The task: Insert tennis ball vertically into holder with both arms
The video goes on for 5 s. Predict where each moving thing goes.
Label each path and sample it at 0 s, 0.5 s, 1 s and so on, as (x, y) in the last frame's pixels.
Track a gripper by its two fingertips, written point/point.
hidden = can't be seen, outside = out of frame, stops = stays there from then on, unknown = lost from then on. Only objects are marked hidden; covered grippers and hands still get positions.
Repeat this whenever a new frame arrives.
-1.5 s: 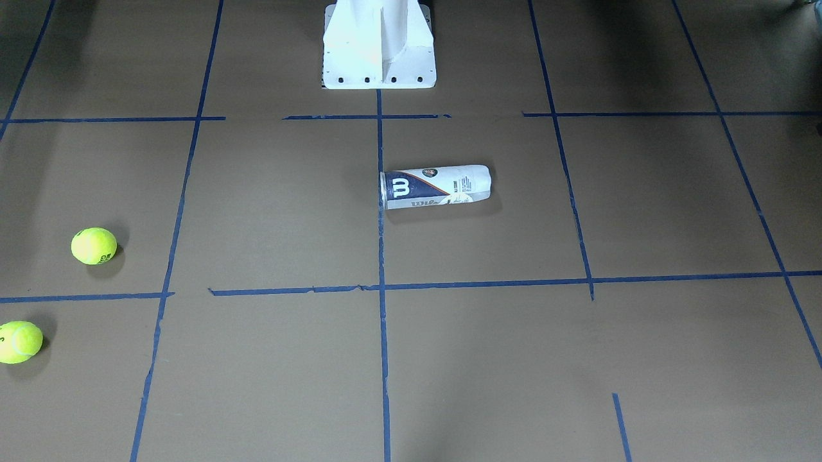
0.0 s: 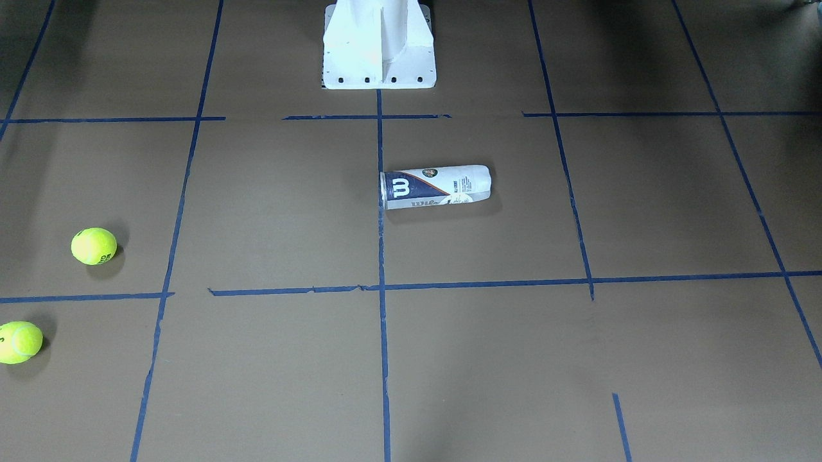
robot's left gripper: outside (782, 207)/(726, 177) (587, 213)/(550, 169) (458, 193)/(433, 154) (417, 184)/(400, 147) (412, 190)/(401, 154) (410, 189)/(401, 153) (410, 194)/(402, 158) (407, 200)/(400, 165) (407, 208)/(400, 174) (409, 211)/(403, 178)

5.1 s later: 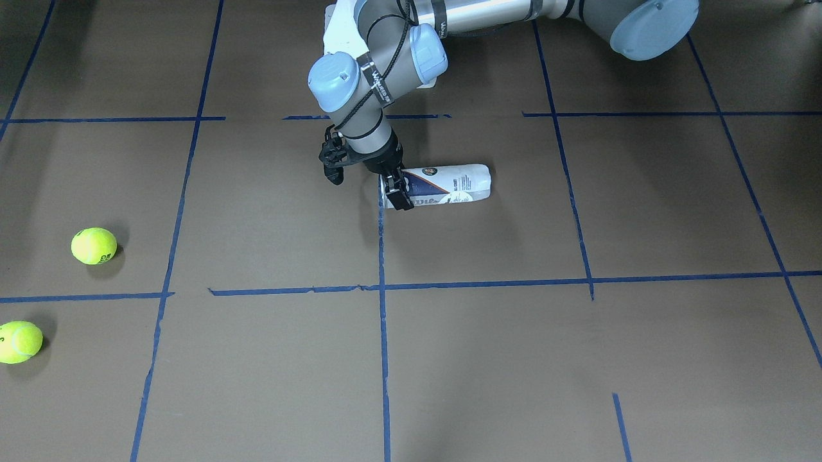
clear Wilson tennis ball can: (437, 186) (429, 183) (422, 180) (409, 174) (383, 164) (358, 154) (354, 164) (370, 194) (378, 210) stops
robot's left gripper: (409, 211)/(403, 180) (406, 214)/(402, 191) (399, 212)/(395, 190) (375, 196)/(368, 171) (326, 182)/(315, 155) (323, 167)/(311, 137) (336, 159)/(324, 127) (361, 199)/(345, 168) (375, 221)/(359, 192) (372, 222)/(357, 192) (370, 221)/(352, 190)

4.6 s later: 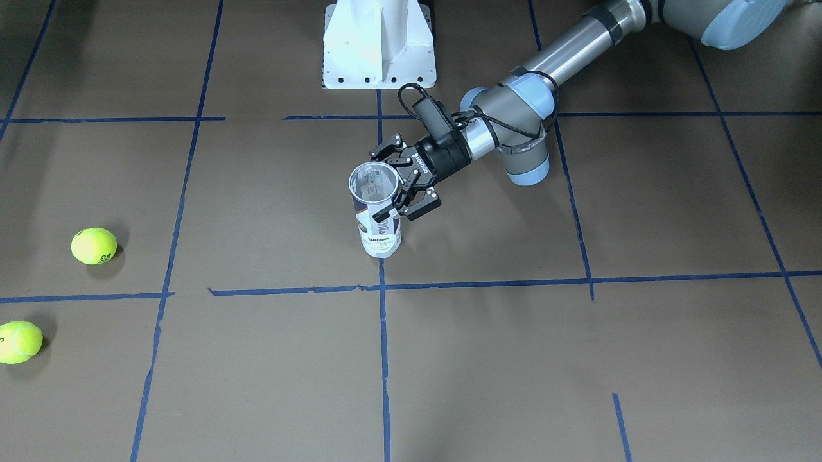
yellow tennis ball: (94, 245) (94, 245) (94, 245) (94, 245) (94, 245) (94, 245) (94, 245) (96, 246) (97, 246) (103, 245) (136, 228)
robot's right gripper: outside outside outside outside outside (3, 207)/outside (78, 225)/(26, 238) (106, 239)/(55, 253) (119, 238)/(70, 252) (125, 241)/(90, 252) (162, 226)/(124, 236)

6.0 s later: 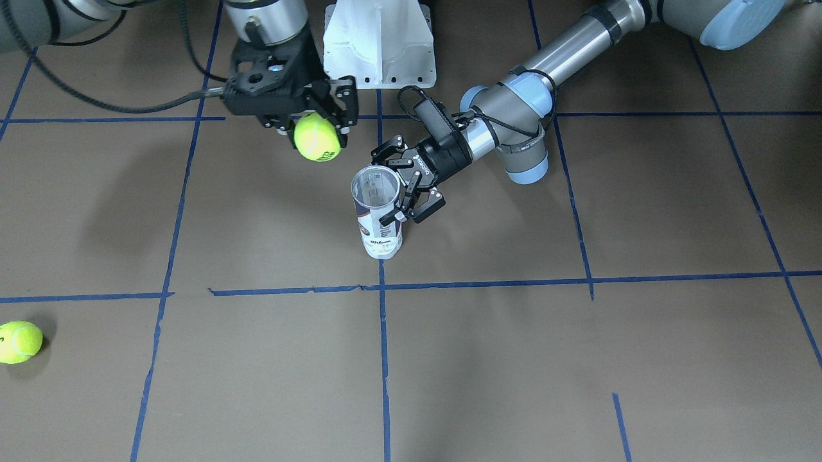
yellow tennis ball: (317, 137) (350, 149) (374, 170) (377, 210) (380, 241) stops
robot's right gripper: (338, 149)/(297, 150) (385, 164)/(344, 162) (392, 169)/(352, 167) (400, 166)/(343, 164) (397, 166)/(340, 165) (341, 193)/(280, 197) (234, 235)/(168, 246) (123, 266)/(53, 285) (61, 302)/outside (38, 319)/outside (45, 322)/outside

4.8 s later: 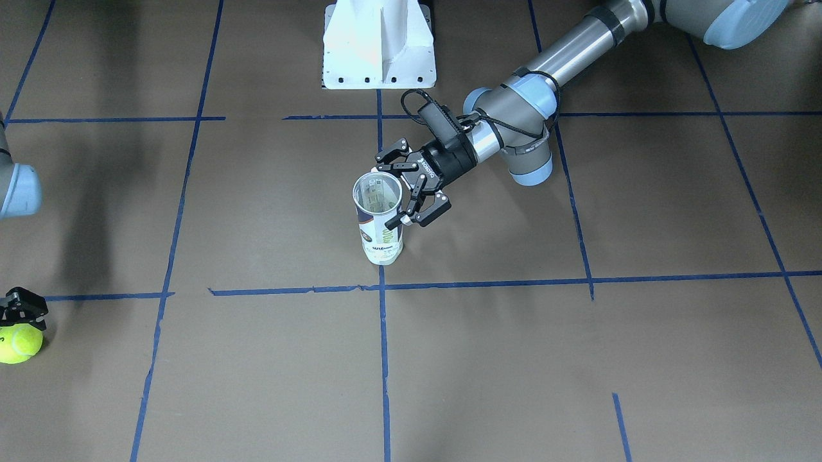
yellow tennis ball: (18, 341) (18, 341) (36, 335) (64, 324) (143, 277) (259, 205) (334, 164) (360, 181) (378, 209) (381, 216) (381, 219)
robot's right gripper: (40, 322)/outside (47, 323)/outside (40, 331)/outside (69, 328)/(26, 344) (160, 270)/(118, 281) (281, 203)/(240, 207) (359, 165)/(318, 167) (389, 169)/(348, 169) (400, 169)/(345, 168) (401, 167)/(345, 168) (362, 181)/(304, 185)

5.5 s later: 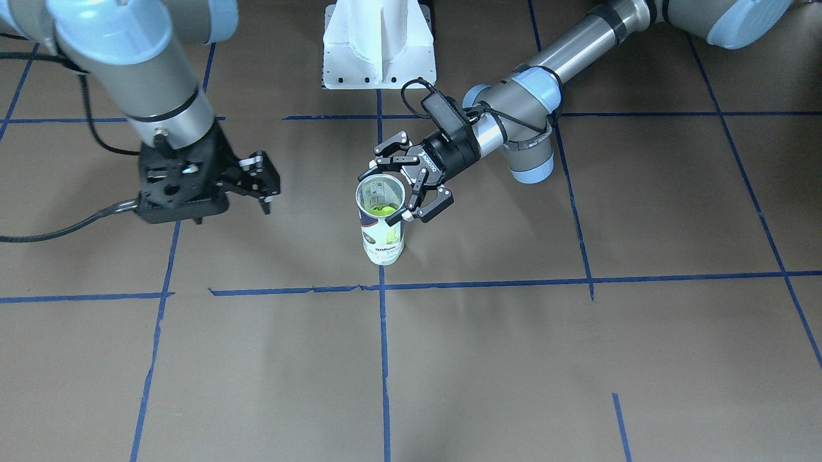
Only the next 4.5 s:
robot's left gripper: (383, 225)/(359, 188) (386, 220)/(358, 179) (431, 241)/(395, 199) (482, 269)/(440, 232) (590, 304)/(538, 266) (697, 316)/(636, 279) (778, 310)/(712, 282) outside/(802, 246) outside outside
robot's right gripper: (267, 210)/(206, 219) (172, 231)/(107, 245) (56, 231)/outside outside outside outside outside outside outside outside

